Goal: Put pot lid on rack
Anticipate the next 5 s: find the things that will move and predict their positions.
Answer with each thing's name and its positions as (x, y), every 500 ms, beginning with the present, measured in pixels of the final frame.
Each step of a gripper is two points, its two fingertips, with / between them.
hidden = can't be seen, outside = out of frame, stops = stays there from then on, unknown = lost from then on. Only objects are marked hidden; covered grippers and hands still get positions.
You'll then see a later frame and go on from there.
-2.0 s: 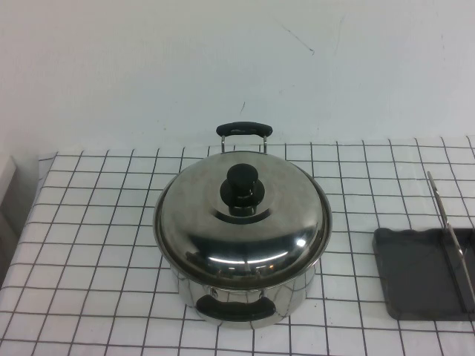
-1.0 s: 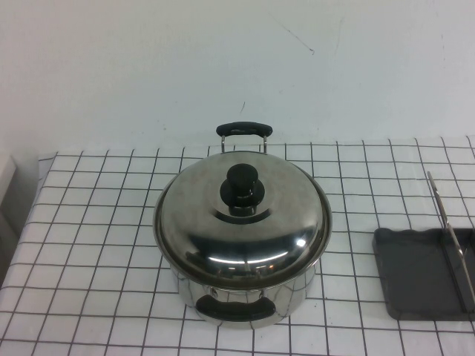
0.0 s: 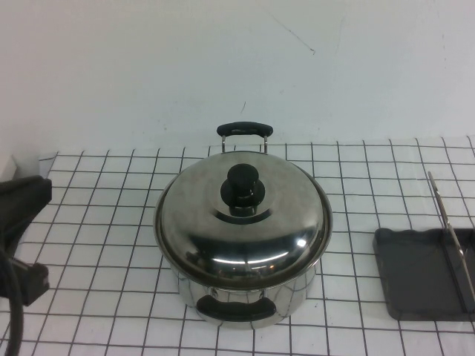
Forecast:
steel pot lid with black knob: (243, 215) (243, 215) (243, 215) (246, 204) (256, 175) (272, 152) (317, 154) (362, 156) (366, 164) (366, 167) (369, 162)
robot's left gripper: (44, 175)/(44, 176) (194, 146)/(247, 182) (228, 148)/(280, 170) (232, 153)/(278, 169) (247, 158)/(269, 166) (240, 76)/(264, 77) (296, 101)/(314, 100) (336, 80)/(353, 78) (332, 101)/(346, 95) stops
robot's right gripper: outside outside outside outside outside outside outside outside outside (435, 144)/(447, 160) (369, 96)/(378, 114)

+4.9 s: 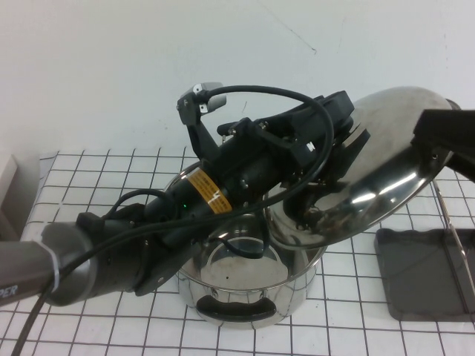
steel pot lid with black knob: (365, 167) (383, 142) (418, 110) (462, 153) (462, 187) (468, 206) (466, 210) stops
robot's left gripper: (332, 101)/(347, 96) (329, 104)/(347, 100) (266, 103)/(285, 99) (239, 159)/(240, 159) (242, 176)/(242, 176) (243, 189)/(243, 189) (241, 192)/(241, 192) (148, 183)/(148, 183) (14, 270)/(14, 270) (49, 320)/(50, 320) (90, 350)/(90, 350)
robot's right gripper: (376, 106)/(385, 124) (340, 103)/(342, 106) (364, 95)/(368, 95) (421, 143)/(427, 140) (401, 168)/(407, 165) (400, 180)/(414, 173) (467, 157)/outside outside outside outside outside

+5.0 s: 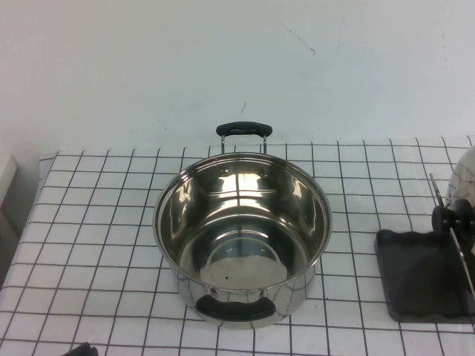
robot's left gripper: (90, 350)/(90, 350) outside outside outside outside (63, 327)/(63, 327) outside outside outside outside outside

